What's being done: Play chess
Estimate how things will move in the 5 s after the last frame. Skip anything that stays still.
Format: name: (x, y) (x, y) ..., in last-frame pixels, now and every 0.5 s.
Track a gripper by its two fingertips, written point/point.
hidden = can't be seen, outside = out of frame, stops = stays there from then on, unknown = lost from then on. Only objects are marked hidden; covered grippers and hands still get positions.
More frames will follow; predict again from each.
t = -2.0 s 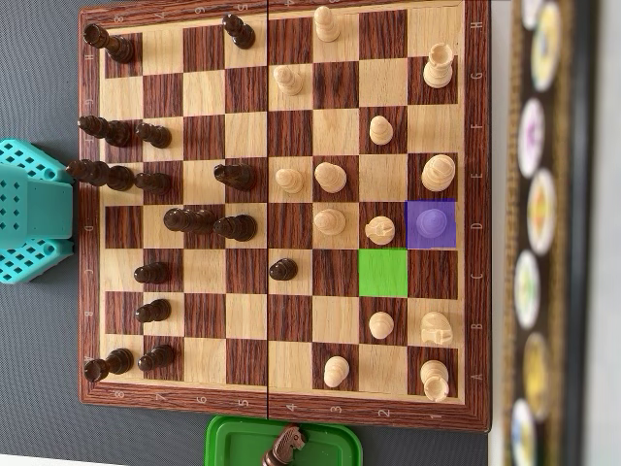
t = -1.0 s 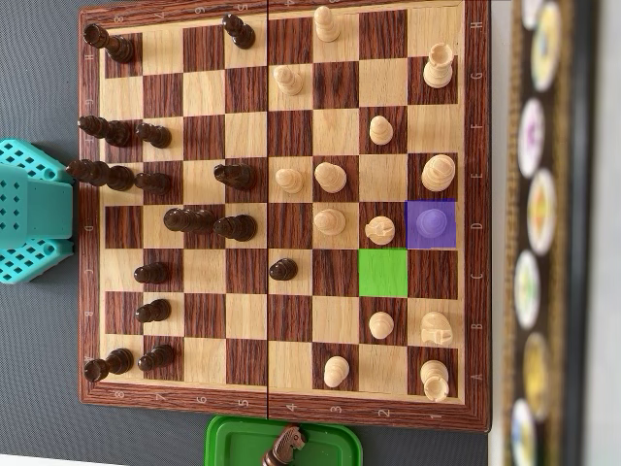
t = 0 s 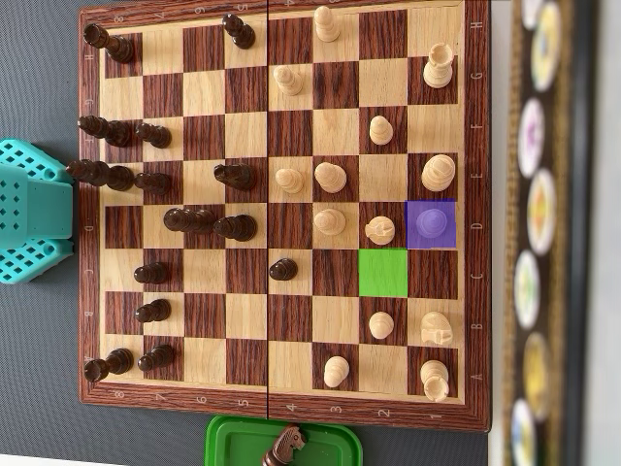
turquoise robot gripper: outside outside outside outside outside outside outside (234, 208)/(228, 160) (296, 235)/(294, 188) (374, 255)/(374, 208) (407, 252)/(407, 206)

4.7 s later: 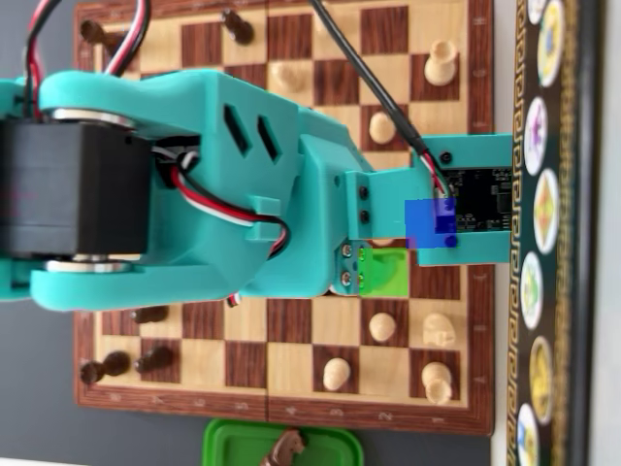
turquoise robot gripper: (399, 255)/(399, 209) (412, 250)/(412, 205) (424, 246)/(424, 202) (427, 245)/(427, 202) (430, 244)/(430, 203) (430, 242)/(430, 206) (431, 240)/(431, 210) (431, 238)/(431, 212) (432, 243)/(432, 219) (432, 255)/(434, 231) (426, 268)/(428, 243)

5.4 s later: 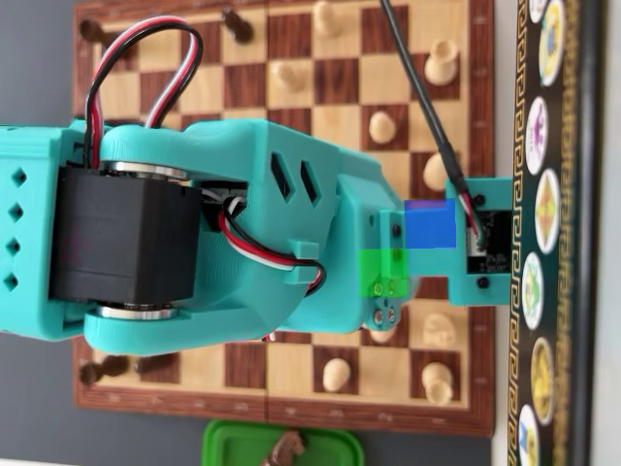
turquoise robot gripper: (415, 283)/(417, 258) (390, 321)/(393, 296) (376, 311)/(379, 285) (375, 294)/(377, 270) (376, 291)/(379, 267) (377, 288)/(380, 265) (379, 290)/(384, 256) (389, 297)/(394, 252) (401, 310)/(406, 260) (384, 322)/(389, 267) (328, 330)/(333, 268)

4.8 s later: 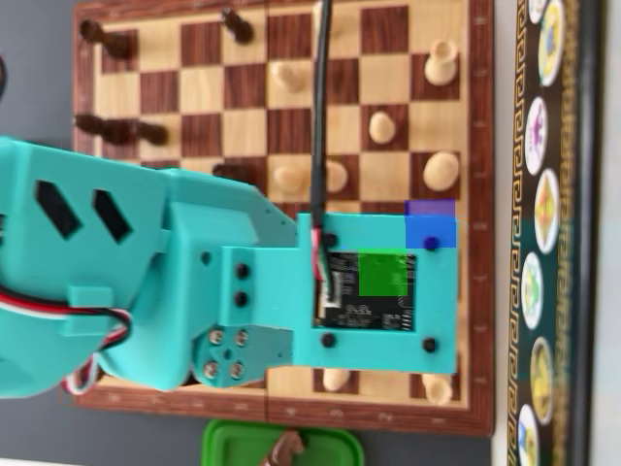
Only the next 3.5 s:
turquoise robot gripper: (354, 328)/(359, 270) (291, 331)/(296, 266) (216, 335)/(220, 259) (87, 345)/(91, 247) outside outside outside outside

